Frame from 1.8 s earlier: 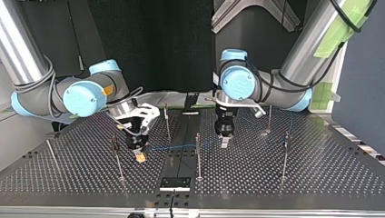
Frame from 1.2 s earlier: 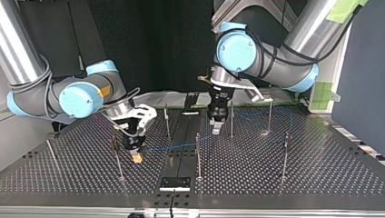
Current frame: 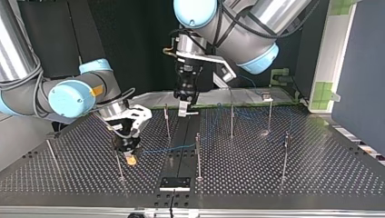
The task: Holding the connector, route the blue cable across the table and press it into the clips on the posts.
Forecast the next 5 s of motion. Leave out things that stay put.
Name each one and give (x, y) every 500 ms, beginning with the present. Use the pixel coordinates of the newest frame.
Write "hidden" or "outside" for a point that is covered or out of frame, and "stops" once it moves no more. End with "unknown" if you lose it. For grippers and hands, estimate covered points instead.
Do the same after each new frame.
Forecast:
robot's left gripper: (183, 111) (177, 120) (176, 136) (171, 145) (174, 149) (178, 154) (175, 153) (176, 152) (182, 141) (185, 133) (185, 123)
robot's right gripper: (136, 155) (135, 155) (136, 155) (135, 155) (135, 155) (136, 155) (135, 155) (136, 155) (142, 145) (147, 130) (148, 114)

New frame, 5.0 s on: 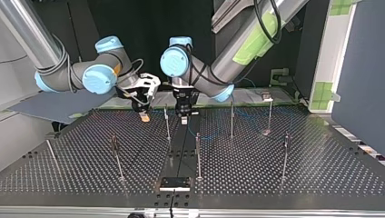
blue cable with connector: (231, 119) (230, 118) (228, 117) (226, 116) (225, 117) (223, 119) (221, 120) (219, 120) (218, 119) (215, 117) (214, 117)
robot's left gripper: (185, 123) (184, 113) (187, 97) (186, 99) (185, 107) (186, 122) (188, 127) (186, 121) (178, 112) (165, 98) (157, 98)
robot's right gripper: (148, 114) (149, 101) (147, 103) (147, 101) (141, 106) (135, 109) (128, 113) (126, 114) (126, 114) (124, 114) (123, 114)

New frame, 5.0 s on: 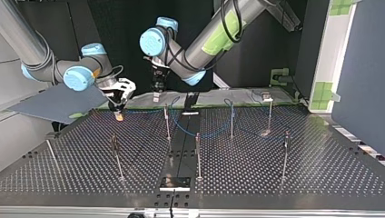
blue cable with connector: (214, 117) (214, 117) (214, 118) (214, 118) (214, 118) (213, 118) (212, 119) (211, 120) (208, 121) (205, 122) (203, 123)
robot's left gripper: (157, 98) (155, 95) (152, 99) (152, 108) (153, 117) (152, 116) (151, 117) (153, 121) (146, 127) (142, 125) (138, 129)
robot's right gripper: (123, 114) (122, 114) (122, 114) (121, 114) (121, 114) (122, 114) (121, 115) (115, 123) (106, 131) (104, 133) (96, 138)

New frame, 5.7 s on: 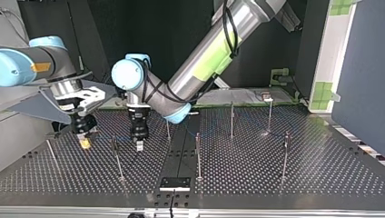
robot's left gripper: (140, 149) (140, 151) (137, 149) (137, 145) (136, 136) (126, 132) (136, 135) (142, 135) (143, 124) (157, 107) (165, 97)
robot's right gripper: (92, 139) (86, 142) (83, 143) (84, 142) (84, 142) (86, 142) stops

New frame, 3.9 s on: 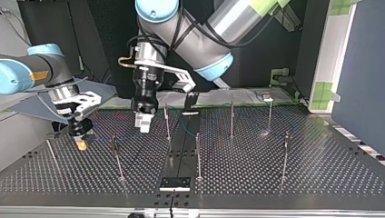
robot's left gripper: (142, 128) (155, 110) (163, 99) (171, 90) (179, 80) (186, 71) (196, 60) (200, 54) stops

